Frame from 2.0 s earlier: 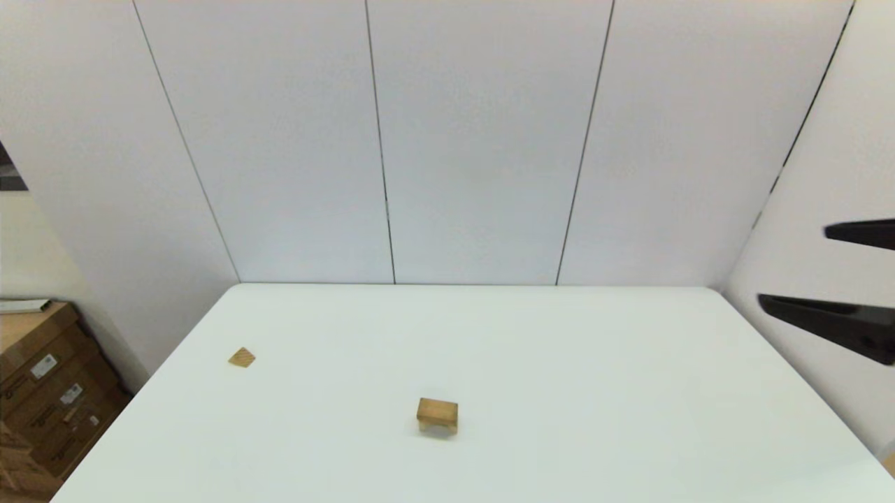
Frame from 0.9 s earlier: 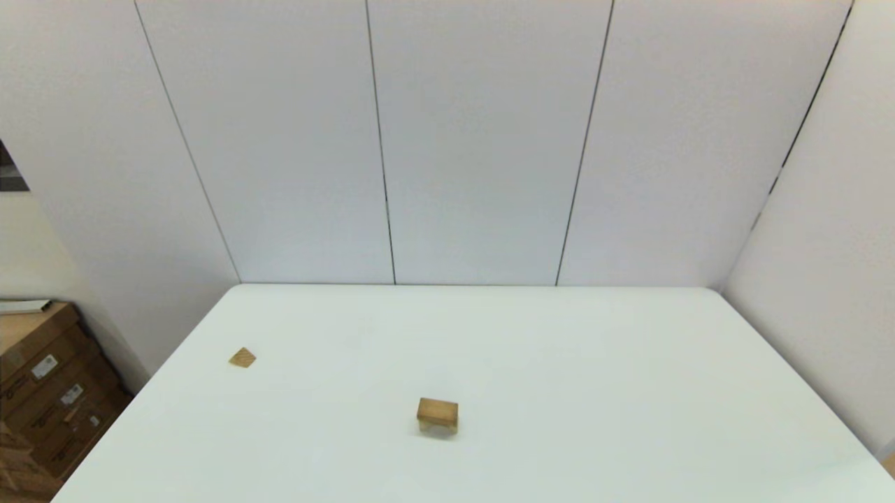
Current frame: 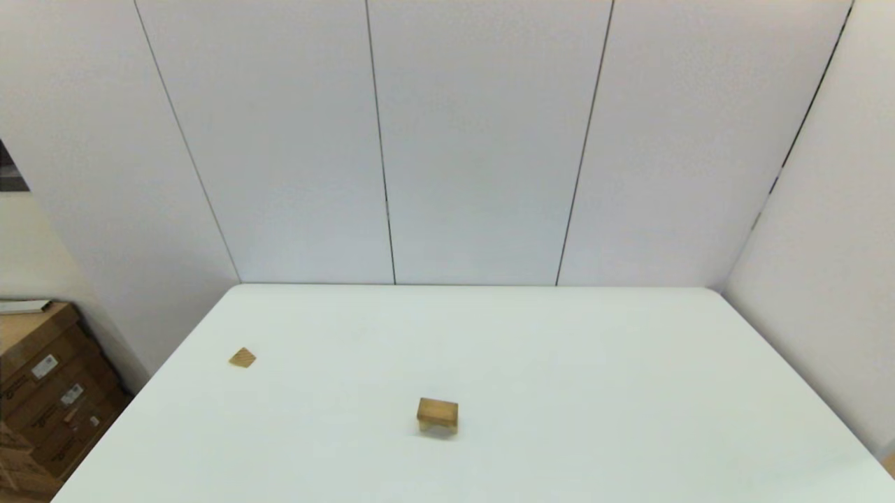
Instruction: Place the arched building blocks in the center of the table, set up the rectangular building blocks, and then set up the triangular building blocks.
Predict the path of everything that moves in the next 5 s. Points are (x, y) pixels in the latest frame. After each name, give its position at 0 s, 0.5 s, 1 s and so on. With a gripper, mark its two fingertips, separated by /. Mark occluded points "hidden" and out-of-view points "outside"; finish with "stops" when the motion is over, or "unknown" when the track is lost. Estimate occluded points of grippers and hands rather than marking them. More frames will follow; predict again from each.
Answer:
robot's left gripper: outside outside outside outside/(24, 463) (73, 406)/(158, 351) (153, 375)/(211, 317) (184, 373)/(232, 321) (200, 373)/(242, 326) (198, 373)/(237, 329) (205, 374)/(244, 332) (209, 378)/(248, 337)

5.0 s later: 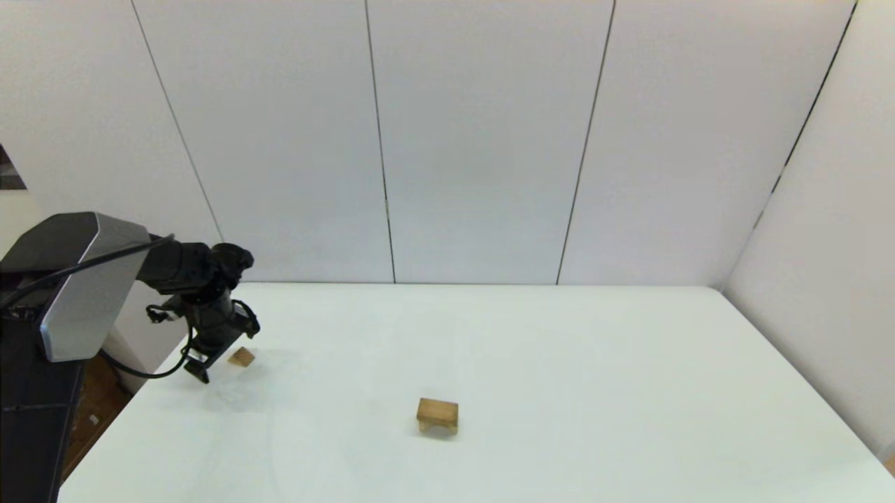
triangular wooden block: (242, 358) (242, 358) (242, 358) (248, 351) (258, 341) (268, 330) (321, 307) (387, 315) (423, 338) (425, 345) (426, 360)
robot's left gripper: (209, 378)/(248, 337) (211, 375)/(250, 336) (213, 374)/(251, 337) (227, 361)/(241, 348) (230, 359)/(237, 352) (246, 339)/(254, 332) (306, 296)/(317, 291) (387, 299)/(399, 298) (418, 326)/(430, 329) (421, 330)/(428, 338) (420, 347)/(424, 357)

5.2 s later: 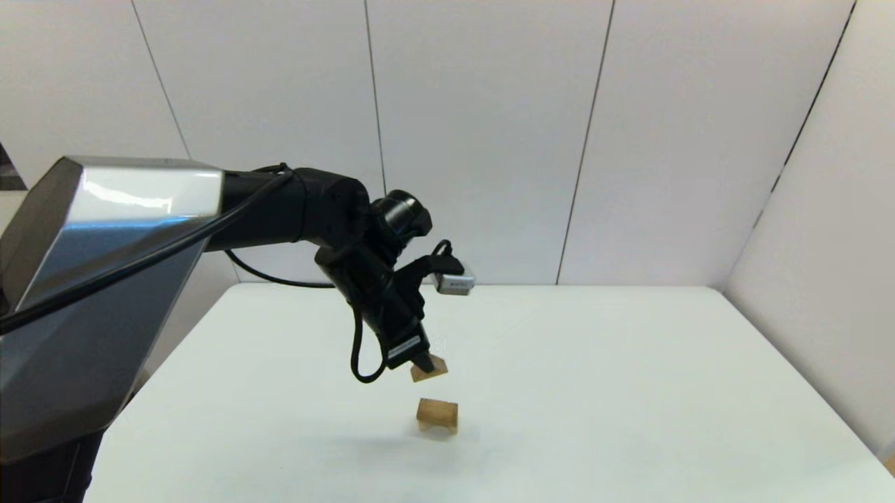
triangular wooden block: (428, 369) (437, 384) (444, 390) (440, 395) (433, 396) (432, 398) (436, 401) (442, 401) (442, 397) (437, 398) (436, 402)
robot's left gripper: (425, 356)/(429, 365) (435, 370)/(438, 380) (442, 383)/(444, 393) (439, 383)/(441, 393) (428, 387)/(429, 397) (430, 387)/(431, 397) (432, 391)/(433, 402) (443, 391)/(444, 401) (442, 386)/(443, 396) (435, 386)/(436, 396) (436, 390)/(437, 400)

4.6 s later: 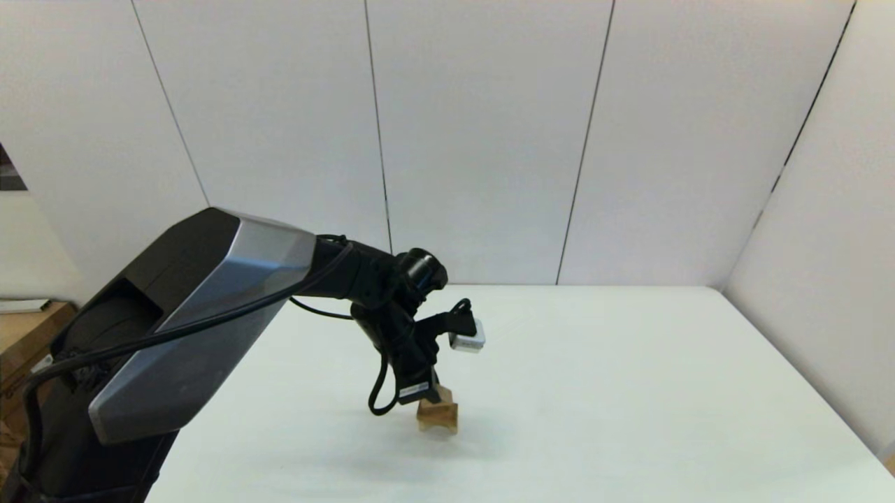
robot's left gripper: (435, 386)/(436, 397) (436, 392)/(437, 402) (436, 395)/(437, 405) (432, 390)/(434, 408) (434, 370)/(439, 412) (426, 310)/(441, 362) (322, 231)/(353, 305) outside outside outside outside

